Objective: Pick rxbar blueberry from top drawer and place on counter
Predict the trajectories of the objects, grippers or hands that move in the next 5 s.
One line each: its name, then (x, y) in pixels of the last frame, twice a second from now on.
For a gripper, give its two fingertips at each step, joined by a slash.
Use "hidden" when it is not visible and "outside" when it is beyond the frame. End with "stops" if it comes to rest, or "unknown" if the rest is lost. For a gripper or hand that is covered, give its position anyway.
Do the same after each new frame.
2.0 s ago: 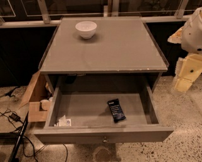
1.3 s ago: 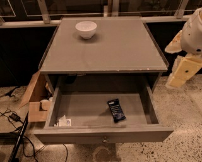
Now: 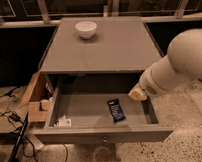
robot gripper with yellow fingers: (129, 95)/(144, 85) (124, 97)/(138, 87) (120, 101)/(135, 91) (118, 107)/(133, 95) (114, 110)/(131, 97) (110, 113)/(128, 98) (106, 116)/(125, 100) (105, 117)/(126, 99) (104, 118)/(127, 99) (106, 115)/(128, 99) (106, 117)/(128, 102)

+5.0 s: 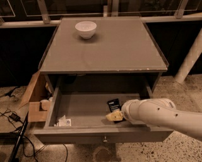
dark blue snack bar: (116, 110) (116, 110) (116, 110) (116, 110) (116, 110) (117, 110) (117, 109) (119, 100) (121, 90) (121, 84) (121, 84)
robot gripper with yellow fingers: (106, 117)/(128, 102) (105, 118)/(126, 103) (105, 120)/(125, 104) (105, 118)/(123, 104) (108, 115)/(122, 105) (110, 114)/(121, 105) (112, 113)/(121, 105) (114, 103)/(122, 95) (117, 94)/(123, 84) (118, 88)/(123, 77) (118, 89)/(122, 77)

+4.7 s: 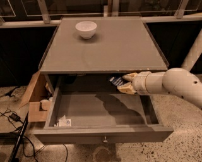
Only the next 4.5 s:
dark blue snack bar: (121, 84) (121, 84) (124, 84) (128, 77) (125, 69) (120, 62) (113, 61) (111, 60) stops
robot gripper with yellow fingers: (117, 88)/(123, 77) (119, 89)/(122, 78) (123, 90)/(125, 78) (129, 83)/(129, 70) (127, 74)/(127, 62) (121, 67)/(121, 56) (114, 66)/(116, 55) (112, 64)/(113, 54) stops

